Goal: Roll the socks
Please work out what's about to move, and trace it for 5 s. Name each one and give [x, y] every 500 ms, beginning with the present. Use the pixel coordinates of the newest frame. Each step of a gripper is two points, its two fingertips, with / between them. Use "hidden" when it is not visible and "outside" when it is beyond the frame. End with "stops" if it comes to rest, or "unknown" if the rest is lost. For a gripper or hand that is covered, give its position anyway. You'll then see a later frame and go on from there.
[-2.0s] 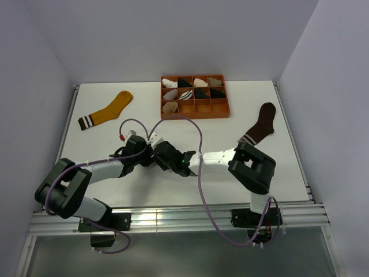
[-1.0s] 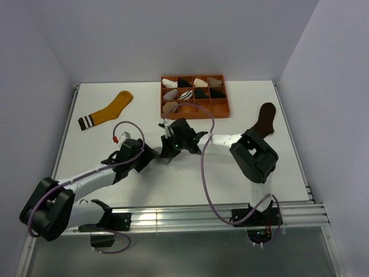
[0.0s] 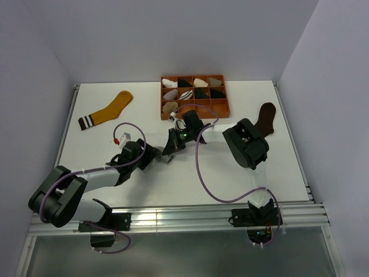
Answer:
robot's left gripper: [151, 159]/[159, 150] [154, 155]/[161, 147] [160, 151]/[162, 149] [159, 153]/[162, 150] [159, 153]/[162, 151] [159, 153]/[162, 151] [159, 153]/[163, 150] [138, 138]/[147, 130] [102, 120]/[116, 107] [90, 126]/[107, 114] [87, 131]/[105, 119]
robot's right gripper: [164, 155]/[164, 155] [165, 155]/[165, 155] [168, 153]/[170, 154] [169, 158]/[178, 152] [163, 166]/[171, 156] [163, 161]/[170, 154] [167, 159]/[169, 157] [178, 161]/[181, 159] [204, 132]/[207, 131] [229, 103]/[232, 102] [230, 106]/[232, 104]

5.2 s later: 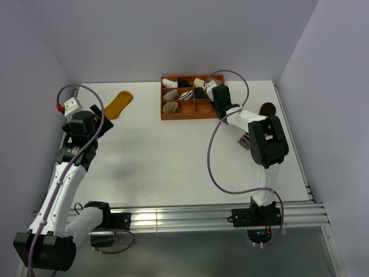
brown sock with striped cuff: [260, 127] [260, 127] [260, 127] [260, 127] [260, 127] [260, 127] [260, 127] [260, 127] [260, 127] [260, 127] [236, 128]
robot's left gripper: [87, 131]/[105, 119] [88, 131]/[106, 119] [89, 132]/[107, 121] [89, 132]/[107, 121] [89, 133]/[107, 121] [90, 133]/[107, 122] [89, 133]/[107, 122] [89, 133]/[106, 122] [86, 133]/[104, 120] [78, 135]/[97, 122] [77, 137]/[96, 124]
robot's right gripper: [225, 107]/[228, 105] [219, 107]/[222, 105] [221, 109]/[224, 107] [220, 111]/[223, 109] [219, 111]/[225, 108] [220, 104]/[226, 102] [220, 105]/[223, 104] [225, 109]/[230, 109] [249, 127]/[255, 130] [251, 139]/[256, 142] [227, 142]/[233, 144]

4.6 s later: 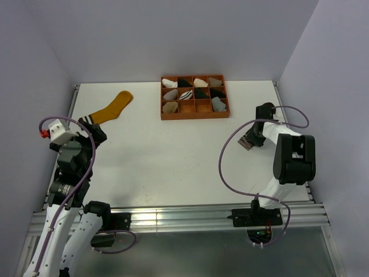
brown sock with striped cuff: [260, 127] [226, 129] [201, 143] [194, 147] [189, 153] stops
robot's left gripper: [78, 137]/[97, 124] [77, 138]/[96, 125] [78, 138]/[96, 125] [78, 137]/[97, 125] [81, 137]/[100, 125] [101, 133]/[119, 126] [154, 147]/[168, 143] [172, 162]/[184, 162] [171, 169]/[183, 168] [162, 146]/[179, 142] [117, 137]/[134, 127]
robot's right gripper: [249, 142]/[254, 144] [214, 146]/[219, 147] [175, 163]/[180, 163] [180, 153]/[185, 152] [175, 170]/[179, 167] [198, 142]/[203, 141] [202, 136]/[207, 135] [199, 136]/[205, 135] [196, 131]/[202, 130] [192, 120]/[202, 117] [173, 167]/[182, 160]

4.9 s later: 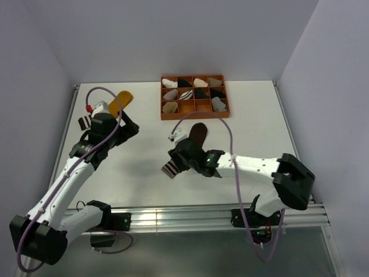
robot's left gripper: [121, 137]/[138, 127] [113, 146]/[130, 136] [112, 146]/[128, 135] [113, 146]/[129, 136] [118, 148]/[133, 138] [137, 158]/[152, 150] [147, 166]/[161, 158] [154, 169]/[166, 161] [161, 167]/[168, 162] [164, 165]/[166, 164] [164, 165]/[164, 164]
robot's right gripper: [176, 162]/[185, 156] [163, 176]/[170, 168] [165, 180]/[170, 173] [167, 179]/[172, 174] [168, 175]/[168, 175] [170, 172]/[170, 172] [171, 171]/[171, 171] stops

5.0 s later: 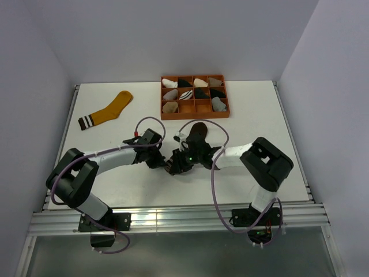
robot's left gripper: [164, 165]/[164, 164] [163, 165]/[164, 164] [162, 164]/[163, 164] [157, 162]/[162, 159] [156, 166]/[159, 163] [161, 168]/[165, 166] [162, 168]/[166, 165] [163, 167]/[167, 164] [165, 166]/[167, 164] stops
robot's right gripper: [170, 172]/[173, 170] [167, 174]/[171, 171] [169, 171]/[169, 171] [171, 168]/[171, 168] [172, 171]/[172, 171] [172, 171]/[172, 171] [172, 171]/[172, 171] [172, 171]/[172, 171] [172, 171]/[173, 171] [177, 163]/[182, 163] [184, 158]/[192, 154]

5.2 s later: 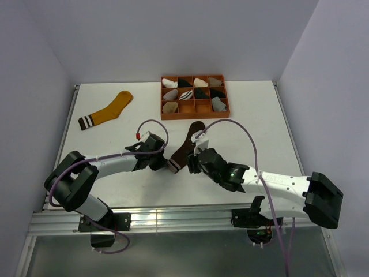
robot's right gripper: [185, 160]/[192, 156] [173, 174]/[179, 169] [168, 177]/[172, 171] [172, 171]/[177, 166] [172, 173]/[177, 168] [168, 173]/[173, 168] [168, 173]/[173, 169] [168, 173]/[173, 168] [171, 171]/[176, 167] [173, 173]/[179, 168] [170, 173]/[175, 168]

